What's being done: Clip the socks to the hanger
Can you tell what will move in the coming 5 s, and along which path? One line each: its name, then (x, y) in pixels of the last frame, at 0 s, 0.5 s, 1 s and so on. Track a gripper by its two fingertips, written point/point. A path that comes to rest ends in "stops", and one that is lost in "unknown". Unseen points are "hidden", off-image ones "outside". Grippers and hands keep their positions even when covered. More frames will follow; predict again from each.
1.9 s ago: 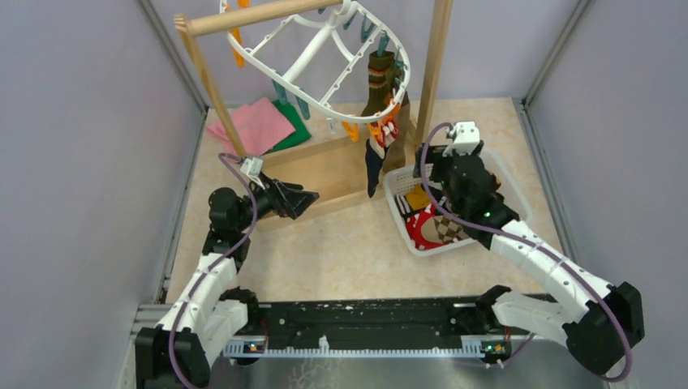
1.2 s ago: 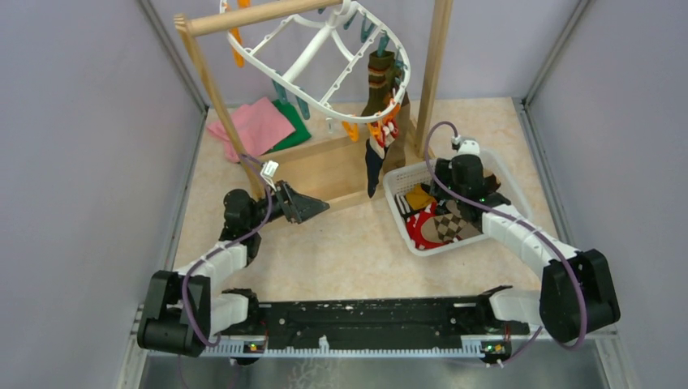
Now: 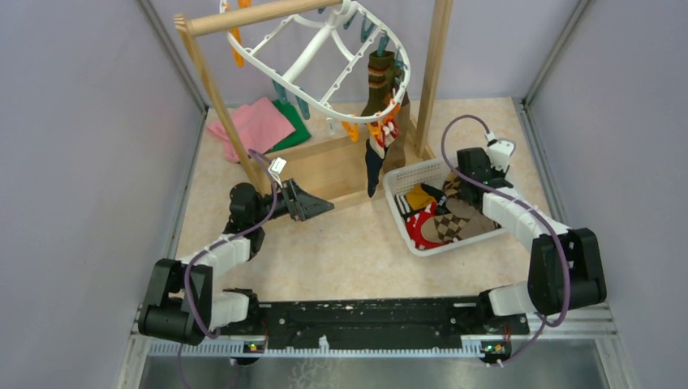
brown argyle sock: (469, 185) (469, 185) (469, 185) (463, 180) (444, 169) (421, 166) (388, 194) (375, 200) (366, 205) (360, 208) (347, 212)
robot's left gripper: (328, 203)/(333, 204) (328, 205)/(333, 206) (328, 203)/(333, 204) (328, 203)/(333, 204) (340, 202)/(341, 210) (350, 209)/(354, 238) (354, 210)/(357, 240) (363, 217)/(365, 243) (369, 222)/(369, 225) (354, 210)/(354, 210) (335, 197)/(335, 197)
robot's right gripper: (494, 186)/(499, 188) (483, 173)/(506, 181) (484, 182)/(495, 185) (491, 169)/(493, 169) (475, 150)/(476, 150) (435, 147)/(436, 146) (391, 181)/(392, 180) (375, 185)/(376, 184) (374, 185)/(374, 184) (375, 186)/(383, 173) (367, 227)/(377, 192)

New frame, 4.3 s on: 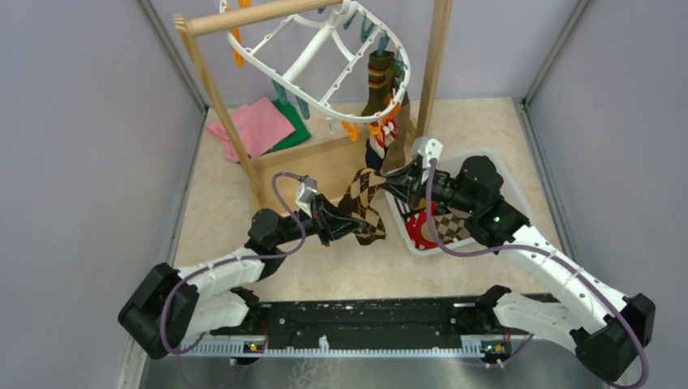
brown argyle sock: (364, 206) (351, 210) (338, 214) (338, 209) (352, 217) (366, 226) (361, 225) (358, 236) (354, 242) (345, 226) (336, 212)
robot's left gripper: (365, 221)/(365, 221) (334, 195)/(334, 195) (335, 196)/(335, 196) (334, 195)/(334, 195) (334, 197)/(334, 197) (324, 197)/(331, 197) (328, 209)/(340, 238) (330, 209)/(343, 239) (347, 223)/(350, 235) (346, 222)/(346, 222) (334, 201)/(334, 201)
robot's right gripper: (376, 181)/(377, 179) (374, 199)/(386, 176) (358, 233)/(365, 199) (348, 222)/(354, 201) (344, 210)/(345, 209) (355, 211)/(355, 210) (362, 217)/(362, 216) (359, 229)/(359, 228) (353, 235)/(353, 234) (353, 232)/(354, 225) (366, 221)/(374, 189)

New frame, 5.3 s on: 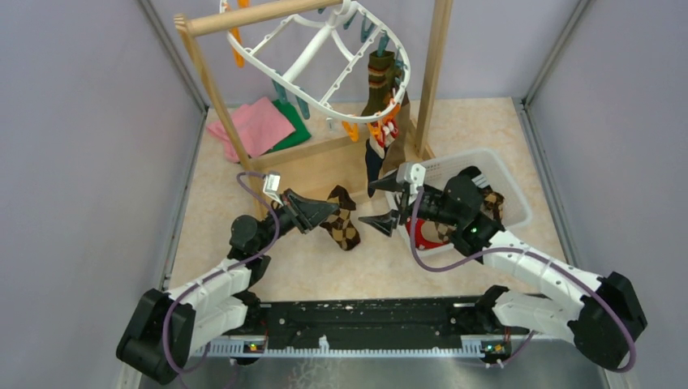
brown argyle sock: (341, 218) (342, 217) (350, 225) (362, 231) (371, 232) (371, 222) (371, 212) (371, 207) stops
robot's left gripper: (338, 204)/(338, 204) (338, 204)/(338, 204) (332, 196)/(339, 211) (336, 205)/(342, 233) (324, 173)/(336, 194) (338, 146)/(350, 153) (346, 142)/(362, 144) (349, 132)/(367, 136) (346, 127)/(364, 130) (344, 118)/(360, 120) (349, 118)/(358, 119)
robot's right gripper: (358, 217)/(367, 185) (347, 205)/(350, 197) (354, 203)/(354, 202) (364, 215)/(365, 214) (375, 202)/(376, 201) (375, 187)/(375, 186) (374, 183)/(375, 182) stops

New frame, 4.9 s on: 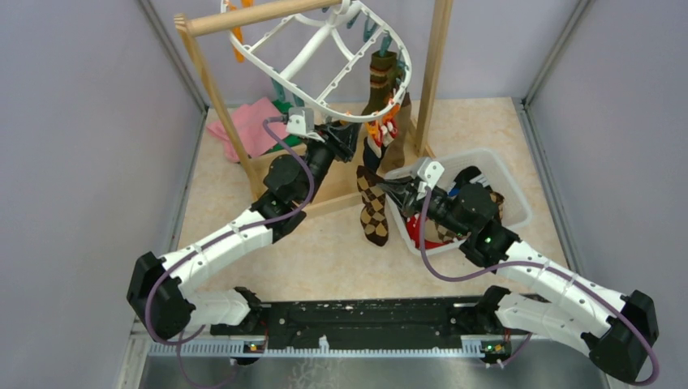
brown argyle sock: (372, 206) (373, 204) (370, 194) (367, 187) (362, 182) (360, 180) (358, 178) (358, 177) (359, 177) (360, 181) (363, 184)
white round clip hanger: (321, 57) (327, 55) (331, 52) (334, 51) (336, 50) stops
robot's right gripper: (377, 181)/(378, 180) (377, 179)/(377, 179) (372, 168)/(373, 167) (370, 160)/(371, 160) (361, 151)/(361, 151) (360, 146)/(361, 145) (354, 148)/(355, 147) (353, 149)/(354, 148) (353, 150)/(353, 149) (355, 151)/(356, 151) (358, 156)/(359, 155)

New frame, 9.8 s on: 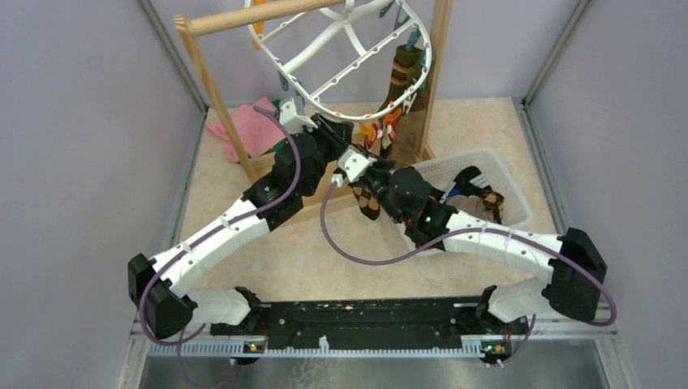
robot's right gripper: (356, 145)/(357, 144) (358, 145)/(359, 144) (358, 143)/(359, 142) (361, 148)/(362, 148) (363, 147)/(364, 146) (361, 143)/(362, 142) (357, 146)/(358, 145) (360, 151)/(361, 150) (363, 160)/(364, 159) (357, 156)/(357, 156) (358, 163)/(358, 162)

